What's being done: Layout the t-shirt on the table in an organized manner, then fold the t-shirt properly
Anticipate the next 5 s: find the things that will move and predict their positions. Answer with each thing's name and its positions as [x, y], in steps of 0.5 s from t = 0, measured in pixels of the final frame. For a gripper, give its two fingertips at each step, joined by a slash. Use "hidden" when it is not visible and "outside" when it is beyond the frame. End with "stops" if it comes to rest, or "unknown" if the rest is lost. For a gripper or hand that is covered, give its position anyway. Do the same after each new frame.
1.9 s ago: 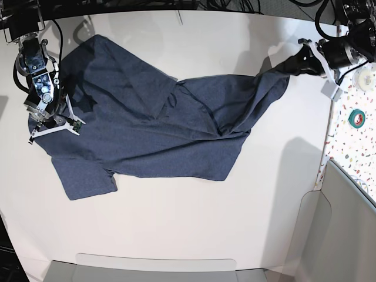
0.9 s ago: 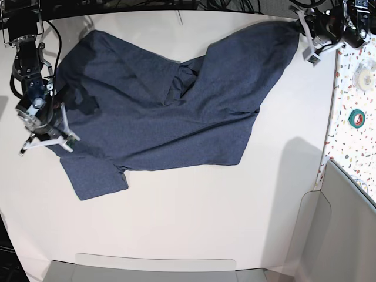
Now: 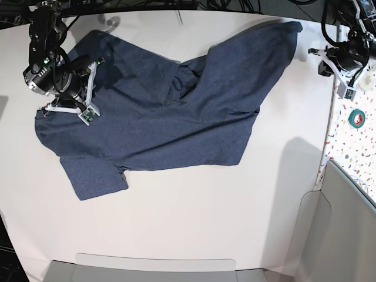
dark blue t-shirt: [160, 106] [160, 106] [160, 106] [163, 102] [166, 97] [167, 94] stops
left gripper: [86, 59]/[73, 66] [89, 36]/[76, 41] [83, 33]/[78, 36] [62, 46]/[54, 51] [42, 60]/[29, 67] [36, 89]/[22, 95] [61, 134]/[51, 139] [103, 169]/[99, 173] [88, 180]/[84, 183] [73, 207]/[63, 213] [112, 160]/[106, 167]
right gripper: [319, 68]/[323, 75] [281, 78]/[284, 85] [261, 65]/[263, 72] [272, 77]/[275, 84] [283, 89]/[286, 96] [284, 112]/[287, 119] [273, 136]/[276, 143] [270, 125]/[273, 132] [272, 120]/[275, 127] [274, 119]/[277, 126] [268, 136]/[271, 143]

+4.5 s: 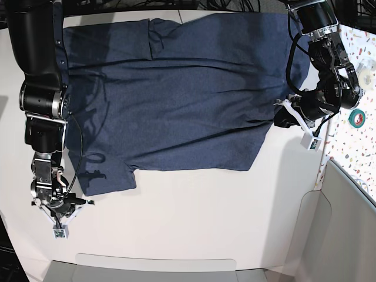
dark blue t-shirt: [167, 94] [167, 94] [167, 94] [167, 94] [167, 94] [167, 94] [169, 96] [171, 99] [171, 99] [170, 99] [171, 102]
left gripper: [73, 207]/[63, 213] [112, 160]/[106, 167] [127, 135]/[122, 140] [126, 125]/[122, 130] [126, 125]/[122, 130] [126, 125]/[122, 130] [127, 125]/[123, 131] [129, 125]/[125, 131] [131, 125]/[126, 131] [123, 155]/[117, 160] [109, 172]/[103, 177]
right gripper: [274, 119]/[277, 126] [268, 136]/[271, 143] [258, 142]/[262, 149] [245, 141]/[249, 148] [232, 146]/[236, 154] [228, 157]/[231, 164] [244, 166]/[248, 172] [261, 185]/[265, 190] [275, 186]/[280, 191] [273, 203]/[278, 209] [261, 196]/[265, 202]

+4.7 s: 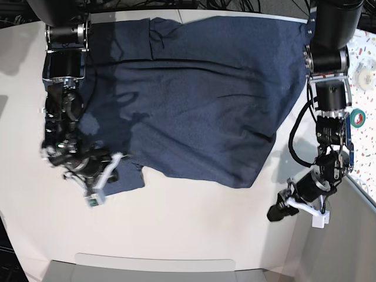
dark blue t-shirt: [170, 99] [172, 104] [173, 109] [174, 115] [176, 121] [176, 121] [176, 121] [170, 130] [163, 139] stops
left gripper: [118, 175]/[111, 180] [103, 170]/[98, 175] [89, 166]/[85, 170] [91, 183]/[87, 187] [94, 201]/[89, 205] [85, 154]/[80, 159] [86, 108]/[81, 113] [74, 128]/[69, 132] [62, 147]/[58, 152] [72, 138]/[68, 142] [106, 122]/[96, 116]
right gripper: [268, 214]/[273, 221] [256, 183]/[260, 189] [243, 152]/[247, 158] [254, 179]/[258, 186] [264, 207]/[268, 213] [274, 158]/[279, 164] [277, 95]/[281, 101] [273, 114]/[277, 120] [269, 133]/[273, 138] [269, 129]/[273, 134] [267, 127]/[271, 132]

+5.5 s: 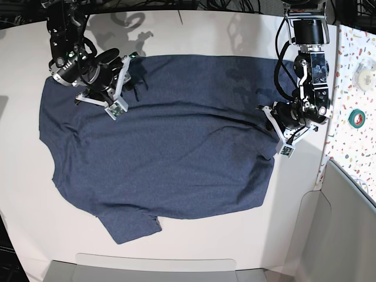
dark blue t-shirt: [162, 138] [162, 138] [162, 138] [162, 138] [162, 138] [162, 137] [160, 135] [159, 133] [159, 132] [158, 131] [157, 129]
left gripper: [133, 83]/[116, 52] [139, 78]/[127, 48] [145, 72]/[138, 44] [146, 69]/[141, 40] [138, 68]/[134, 38] [130, 66]/[126, 36] [127, 65]/[123, 47] [125, 63]/[121, 58] [121, 57]/[119, 52] [115, 42]/[112, 38] [107, 32]/[105, 27]
right gripper: [267, 125]/[271, 130] [267, 124]/[271, 129] [267, 124]/[271, 129] [267, 123]/[271, 129] [267, 123]/[271, 128] [267, 123]/[271, 128] [266, 127]/[270, 132] [264, 131]/[269, 137] stops

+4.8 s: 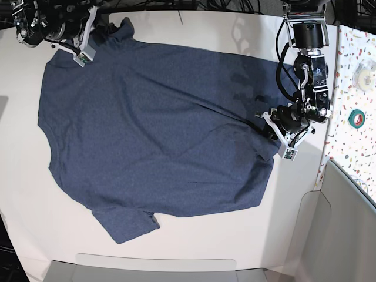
left gripper: [106, 35]/[105, 29] [109, 29]/[106, 23] [94, 59]/[90, 48] [60, 48]/[58, 42] [58, 53]/[60, 47] [55, 57]/[62, 48] [67, 59]/[75, 49] [75, 55]/[80, 51] stops
right gripper: [264, 132]/[269, 137] [264, 132]/[269, 137] [264, 132]/[269, 137] [264, 132]/[269, 137] [264, 132]/[269, 138] [264, 132]/[269, 138] [264, 132]/[269, 138] [276, 118]/[280, 124] [302, 86]/[306, 92] [311, 69]/[315, 76] [303, 64]/[307, 71]

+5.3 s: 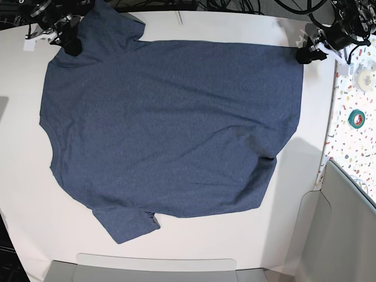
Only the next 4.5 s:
dark blue t-shirt: [162, 123] [161, 121] [160, 119] [159, 116] [159, 110] [157, 107] [156, 115] [154, 125] [154, 127] [154, 131]
left gripper: [75, 56]/[80, 51] [70, 56]/[75, 51] [65, 56]/[71, 51] [63, 50]/[69, 46] [63, 41]/[69, 36] [63, 39]/[69, 35] [61, 65]/[67, 61] [62, 90]/[68, 85] [61, 96]/[67, 90] [59, 105]/[65, 100]
right gripper: [297, 56]/[301, 63] [290, 51]/[293, 57] [283, 46]/[286, 52] [282, 43]/[286, 49] [286, 40]/[290, 46] [284, 39]/[288, 46] [282, 58]/[285, 65] [275, 72]/[279, 79] [276, 78]/[280, 85] [278, 84]/[281, 91]

